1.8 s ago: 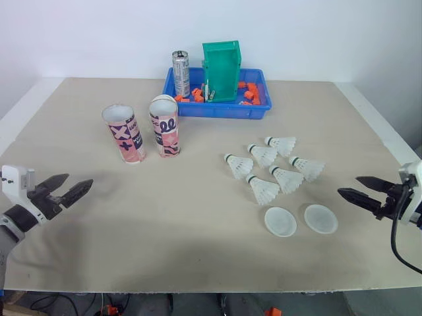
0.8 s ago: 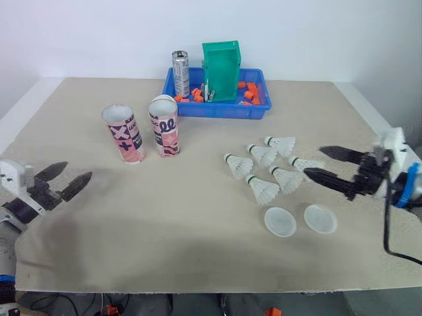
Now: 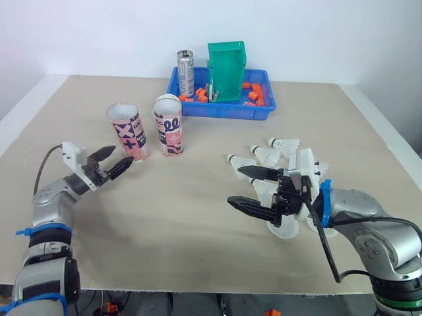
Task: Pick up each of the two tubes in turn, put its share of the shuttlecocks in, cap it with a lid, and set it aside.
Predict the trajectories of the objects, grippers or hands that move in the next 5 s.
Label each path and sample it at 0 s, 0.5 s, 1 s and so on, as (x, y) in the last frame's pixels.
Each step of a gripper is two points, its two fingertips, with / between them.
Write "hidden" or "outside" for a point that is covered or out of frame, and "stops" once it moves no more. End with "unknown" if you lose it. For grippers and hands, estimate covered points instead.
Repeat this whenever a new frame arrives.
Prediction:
pink patterned tube: (129, 132) (134, 132) (138, 131) (140, 130) (135, 130) (128, 135) (132, 163) (143, 174) (141, 181) stops
white shuttlecock: (266, 192) (268, 192) (269, 192) (269, 192) (269, 192) (270, 192) (269, 192) (268, 191) (268, 191) (265, 179) (249, 167)
left gripper: (116, 146)/(133, 157) (124, 140)/(144, 152) (131, 136)/(153, 147) (133, 134)/(155, 144) (129, 135)/(150, 144) (124, 140)/(142, 151) (134, 167)/(138, 184) (143, 177)/(142, 195) (141, 183)/(138, 202) (139, 185)/(135, 204) (139, 186)/(135, 204)
right gripper: (227, 199)/(237, 169) (218, 192)/(231, 161) (213, 188)/(228, 157) (214, 187)/(230, 157) (218, 189)/(234, 160) (227, 196)/(242, 168) (239, 210)/(253, 185) (249, 209)/(271, 196) (246, 204)/(269, 193) (251, 191)/(265, 185) (247, 179)/(252, 176)

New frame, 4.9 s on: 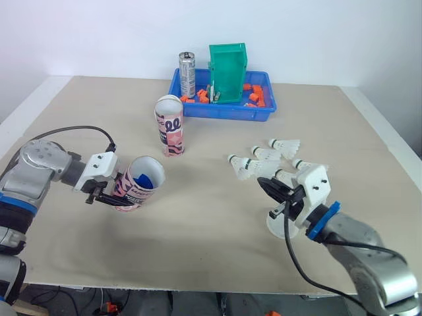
pink patterned tube: (138, 184) (142, 182) (144, 181) (148, 182) (144, 184) (144, 184) (144, 184) (145, 184) (146, 185) stops
pink patterned tube: (171, 128) (175, 128) (177, 126) (181, 128) (176, 128) (176, 128) (175, 128) (175, 128) (177, 128) stops
white shuttlecock: (262, 168) (196, 165) (167, 165) (148, 182) (144, 184) (144, 185) (144, 185) (145, 185) stops
white shuttlecock: (243, 167) (247, 167) (249, 167) (252, 169) (248, 167) (247, 167) (237, 153) (211, 139) (186, 156) (161, 172) (152, 179)
white shuttlecock: (290, 182) hidden (297, 184) (299, 186) hidden (296, 183) (295, 183) hidden hidden (299, 185) (300, 186)
round white plastic lid: (282, 224) (286, 225) (288, 226) (290, 228) (288, 227) (286, 227) (286, 226) (287, 227) (288, 228) stops
left gripper: (138, 186)/(134, 205) (142, 184)/(139, 202) (144, 183)/(141, 201) (148, 184)/(144, 201) (144, 186)/(140, 204) (143, 186)/(140, 204) (143, 187)/(140, 204) (144, 187)/(141, 205) (145, 187)/(142, 205) stops
right gripper: (258, 179)/(262, 178) (204, 179)/(212, 171) (177, 174)/(181, 168) (191, 166)/(193, 140) (241, 180)/(255, 171) (234, 178)/(246, 171) (226, 162)/(235, 159) (218, 148)/(223, 143) (213, 155)/(217, 140) (209, 162)/(212, 138) (223, 171)/(228, 148)

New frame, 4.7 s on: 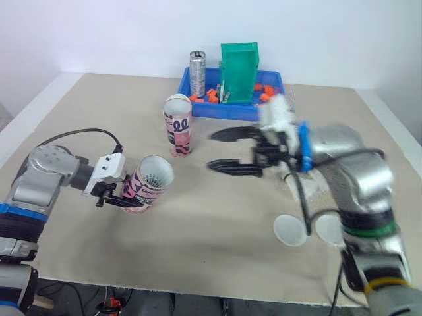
pink patterned tube: (147, 185) (149, 185) (151, 184) (154, 184) (154, 184) (157, 182) (159, 181) (159, 181) (161, 182) stops
white shuttlecock: (146, 187) (149, 187) (151, 186) (153, 186) (153, 186) (156, 184) (158, 183) (159, 183) (160, 184) (162, 184) (161, 187)
white shuttlecock: (151, 179) (153, 179) (155, 178) (158, 178) (158, 178) (161, 176) (163, 175) (163, 176) (164, 177) (166, 178) (165, 180)
white shuttlecock: (299, 185) (300, 186) (302, 187) (304, 188) (306, 178) (242, 165) (188, 164) (170, 170) (169, 171) stops
left gripper: (146, 187)/(144, 205) (149, 187)/(146, 205) (151, 187)/(148, 205) (153, 186)/(150, 204) (153, 186)/(150, 204) (156, 184)/(154, 202) (158, 183)/(156, 201) (159, 183)/(156, 201) (160, 184)/(157, 201) (163, 184)/(161, 202) (163, 185)/(160, 203)
right gripper: (207, 165)/(210, 137) (233, 176)/(241, 155) (260, 187)/(272, 172) (286, 197)/(303, 190) (296, 187)/(303, 185) (243, 177)/(249, 171) (196, 175)/(200, 168) (187, 178)/(184, 155) (191, 170)/(190, 161) (177, 177)/(176, 172) (166, 183)/(165, 179)

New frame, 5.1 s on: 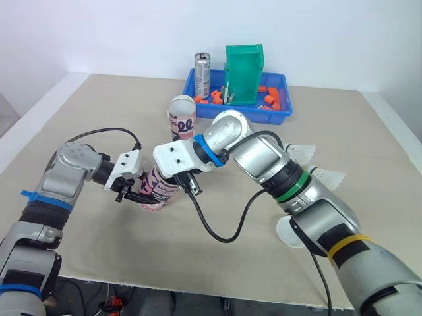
pink patterned tube: (163, 182) (167, 182) (192, 182) (216, 182) (218, 196) (216, 196) (216, 196) stops
white shuttlecock: (161, 188) (166, 187) (191, 187) (216, 186) (218, 200) stops
white shuttlecock: (164, 181) (169, 180) (193, 179) (216, 178) (218, 193) (216, 194) (216, 194) (220, 196) stops
white shuttlecock: (168, 174) (173, 173) (195, 170) (216, 167) (219, 184) (216, 186) (216, 186) (222, 188) stops
round white plastic lid: (293, 232) (293, 233) (292, 231) (290, 230) (291, 230) (291, 228) (273, 199) (224, 171) (224, 180) (223, 175) (223, 176)
left gripper: (163, 185)/(160, 203) (167, 184)/(164, 202) (194, 185)/(193, 205) (221, 185)/(222, 207) (223, 197)/(223, 218) stops
right gripper: (164, 184)/(163, 180) (175, 167)/(173, 163) (228, 194)/(225, 177) (282, 221)/(278, 192) (283, 228)/(279, 201) (284, 215)/(283, 211) (268, 184)/(268, 180) (215, 155)/(212, 151) (216, 165)/(213, 161) (214, 161)/(211, 156) (213, 162)/(210, 157)

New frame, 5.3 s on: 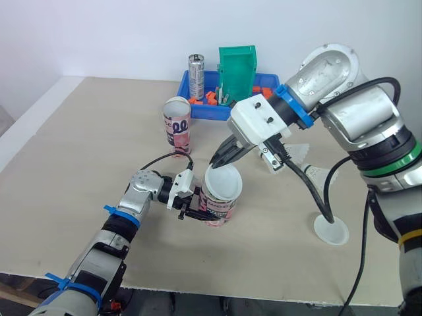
left gripper: (223, 199)/(220, 219) (223, 199)/(220, 219) (224, 199)/(221, 219) (224, 199)/(221, 219) (222, 199)/(220, 219) (221, 199)/(219, 219) (221, 199)/(219, 219) (214, 196)/(209, 222) (191, 184)/(185, 216) (175, 178)/(171, 214) (170, 179)/(167, 216)
right gripper: (212, 168)/(210, 163) (213, 167)/(210, 163) (214, 173)/(210, 169) (214, 179)/(211, 175) (216, 184)/(213, 180) (218, 189)/(215, 186) (242, 191)/(240, 173) (250, 206)/(252, 179) (239, 224)/(242, 193) (225, 225)/(229, 194) (210, 219)/(216, 191)

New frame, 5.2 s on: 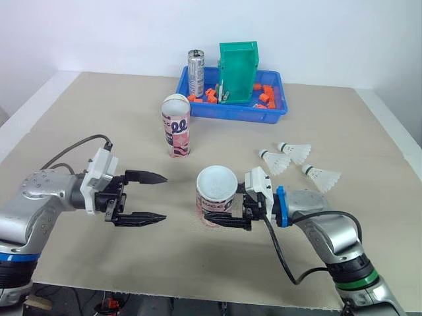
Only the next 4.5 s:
pink patterned tube: (216, 197) (277, 137) (406, 138) (404, 165) (404, 166) (399, 164) (400, 165) (402, 168) stops
white shuttlecock: (216, 201) (274, 142) (402, 142) (400, 169) (399, 170) (395, 168) (396, 169) (398, 172) stops
white shuttlecock: (216, 194) (279, 134) (409, 135) (407, 163) (406, 164) (401, 161) (402, 162) (405, 165) stops
white shuttlecock: (217, 188) (284, 126) (417, 128) (415, 156) (414, 157) (409, 155) (410, 156) (412, 159) stops
round white plastic lid: (217, 183) (290, 118) (421, 112) (421, 142) (421, 145) (419, 144) (420, 146) (421, 148) stops
left gripper: (167, 180)/(166, 217) (204, 155)/(205, 189) (247, 152)/(254, 182) (253, 149)/(262, 178) (253, 147)/(262, 177) (227, 154)/(237, 181) (178, 149)/(195, 166) (158, 143)/(178, 153) (166, 135)/(185, 145) (173, 131)/(190, 143)
right gripper: (204, 217)/(211, 190) (253, 152)/(269, 133) (386, 136)/(405, 130) (386, 162)/(406, 156) (375, 182)/(401, 176) (369, 197)/(395, 191) (298, 185)/(318, 169) (260, 191)/(278, 171) (255, 193)/(273, 172) (255, 190)/(275, 169)

